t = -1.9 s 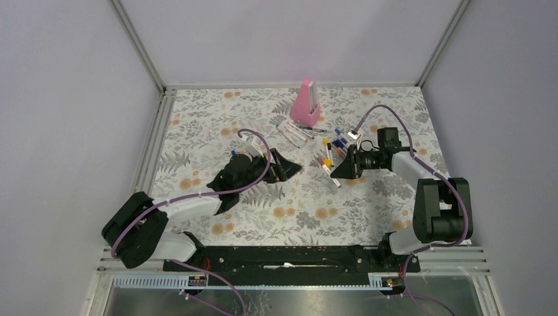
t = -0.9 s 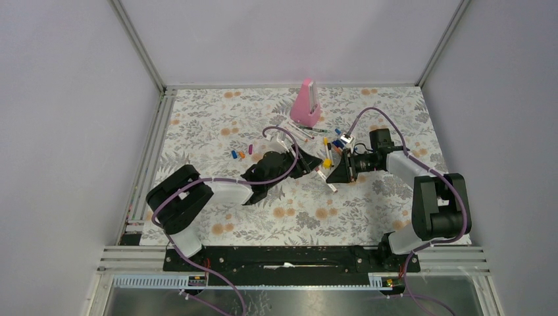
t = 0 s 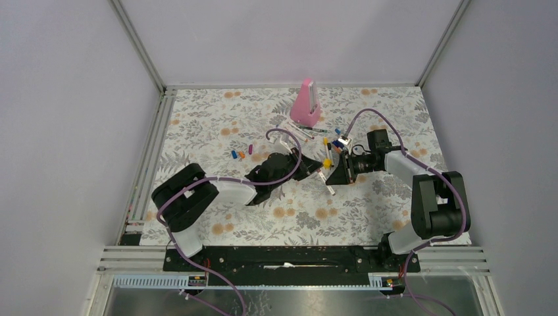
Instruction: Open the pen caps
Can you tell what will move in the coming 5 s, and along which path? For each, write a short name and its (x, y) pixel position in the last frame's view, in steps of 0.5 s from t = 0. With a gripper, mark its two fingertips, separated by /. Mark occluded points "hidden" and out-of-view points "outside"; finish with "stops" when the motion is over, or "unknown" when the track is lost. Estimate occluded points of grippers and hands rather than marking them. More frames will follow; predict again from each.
white marker with red tip: (326, 182) (329, 185) (327, 173) (323, 171) (327, 188) (332, 187) (334, 185) stops
red pen cap: (317, 168) hidden hidden hidden hidden hidden (245, 191) stops
robot's left gripper: (321, 164)/(322, 164) (324, 167)/(326, 167) (318, 150)/(320, 150) (315, 145)/(316, 145) (274, 84)/(275, 83) (258, 142)/(259, 141) (243, 189)/(245, 188) (240, 195)/(247, 191) (238, 194)/(248, 189) (232, 170)/(255, 163) (237, 139)/(260, 144)
robot's right gripper: (325, 182)/(326, 182) (325, 181)/(325, 181) (321, 169)/(321, 169) (318, 165)/(318, 165) (322, 185)/(322, 185) (327, 183)/(327, 183) (329, 182)/(329, 182) (333, 181)/(333, 181) (335, 183)/(337, 182) (334, 183)/(340, 180) (343, 171)/(354, 160)

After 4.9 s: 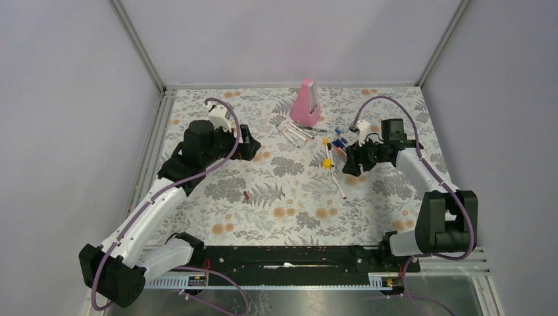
white marker with blue tip: (350, 146) (350, 146) (350, 146) (350, 143) (349, 140) (350, 138) (352, 137) (356, 138) (353, 145) (342, 158) (332, 170)
blue pen cap: (337, 131) (337, 131) (337, 131) (338, 131) (338, 131) (340, 129) (342, 129) (347, 128) (344, 133) (334, 144) (325, 156)
robot's left gripper: (236, 140)/(259, 143) (236, 146)/(258, 152) (234, 144)/(258, 152) (234, 144)/(257, 152) (234, 144)/(258, 152) (234, 144)/(258, 152) (236, 144)/(259, 152) (242, 145)/(264, 154) (258, 150)/(273, 153) (285, 165)/(300, 167) (304, 159)/(320, 159)
robot's right gripper: (343, 171)/(353, 162) (348, 144)/(357, 135) (352, 142)/(358, 139) (350, 141)/(355, 137) (347, 142)/(352, 138) (350, 141)/(355, 137) (354, 138)/(354, 138) (361, 141)/(361, 141) (341, 168)/(341, 168) (332, 174)/(332, 174) (330, 175)/(330, 175)

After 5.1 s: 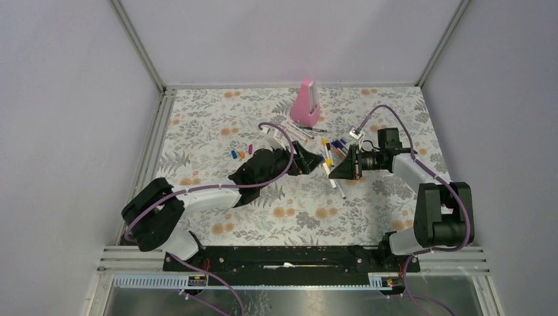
white marker with blue tip: (329, 174) (328, 175) (328, 176) (329, 177) (328, 172) (328, 168) (331, 172) (334, 175) (339, 177) (349, 178) (348, 179)
robot's left gripper: (307, 157)/(322, 156) (321, 155)/(328, 154) (325, 157)/(327, 157) (327, 157)/(329, 157) (323, 150)/(325, 150) (322, 142)/(324, 142) (320, 140)/(322, 139) (279, 84)/(280, 84) (260, 137)/(261, 137) (251, 184)/(253, 184) (254, 187)/(256, 187)
robot's right gripper: (329, 175)/(329, 175) (328, 176)/(328, 176) (327, 178)/(328, 176) (326, 176)/(326, 176) (324, 172)/(324, 172) (324, 165)/(324, 165) (323, 163)/(323, 163) (323, 180)/(323, 180) (342, 173)/(342, 173) (346, 177)/(346, 177) (346, 179)/(346, 179)

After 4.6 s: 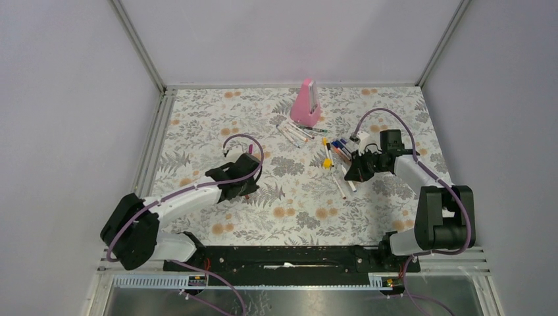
robot's left gripper: (251, 187)/(253, 186) (254, 188)/(257, 187) (253, 188)/(259, 186) (251, 179)/(262, 176) (240, 176)/(261, 171) (242, 176)/(262, 174) (246, 178)/(265, 179) (247, 178)/(267, 178) (248, 178)/(267, 179) stops
robot's right gripper: (346, 177)/(346, 177) (346, 178)/(346, 178) (345, 181)/(345, 181) (345, 184)/(345, 183) (344, 184)/(349, 182) (349, 162)/(358, 157) (353, 153)/(360, 149) (355, 152)/(360, 149) (359, 150)/(363, 147) (356, 149)/(361, 144) (357, 146)/(358, 145)

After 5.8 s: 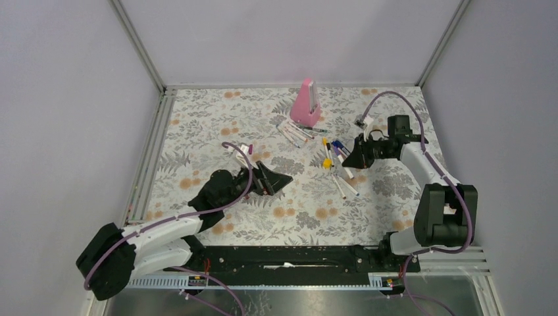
white marker with purple tip: (346, 166) (334, 171) (329, 175) (328, 176) (327, 177) (328, 175) (326, 171) (322, 164) (320, 160) (319, 157) (317, 155)
purple pen cap: (337, 153) (326, 156) (321, 161) hidden hidden hidden hidden hidden (311, 147) (308, 145) (307, 144)
robot's left gripper: (280, 176)/(292, 177) (304, 158)/(318, 158) (314, 157)/(323, 155) (318, 158)/(323, 157) (322, 158)/(323, 157) (324, 157)/(325, 156) (322, 142)/(323, 142) (315, 137)/(316, 137) (308, 138)/(309, 137) (305, 135)/(306, 134) (302, 134)/(304, 133)
robot's right gripper: (343, 163)/(343, 163) (331, 169)/(331, 169) (325, 173)/(325, 173) (325, 174)/(325, 173) (324, 175)/(324, 175) (323, 176)/(323, 175) (322, 166)/(322, 166) (319, 162)/(319, 162) (316, 161)/(316, 161) stops

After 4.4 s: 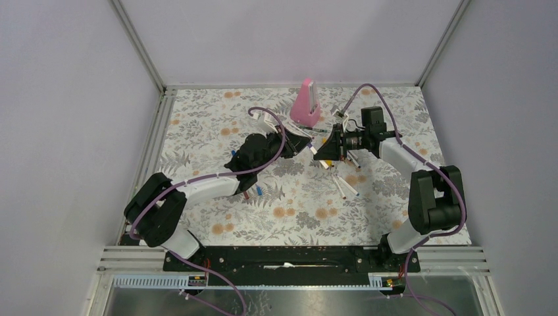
white marker with purple tip: (319, 157) (318, 156) (319, 157) (323, 176) (330, 178) (331, 175) (330, 175) (330, 175) (328, 174) (325, 173) (339, 174)
purple pen cap: (309, 145) (307, 144) (308, 145) (311, 163) (318, 164) (319, 162) hidden hidden hidden hidden hidden
robot's left gripper: (306, 135)/(307, 135) (303, 134)/(304, 134) (301, 130)/(302, 130) (230, 68)/(231, 68) (271, 129)/(280, 122) (303, 161)/(313, 157) (314, 160)/(321, 156) (322, 162)/(324, 160) (322, 159)/(322, 159) (268, 81)/(269, 80) (268, 110)/(268, 109)
robot's right gripper: (315, 159)/(315, 159) (314, 158)/(314, 158) (314, 156)/(314, 156) (319, 182)/(319, 182) (326, 176)/(326, 176) (325, 174)/(325, 174) (325, 175)/(325, 175) (325, 175)/(325, 175) (324, 175)/(324, 175) (319, 179)/(319, 179) (331, 175)/(331, 175)

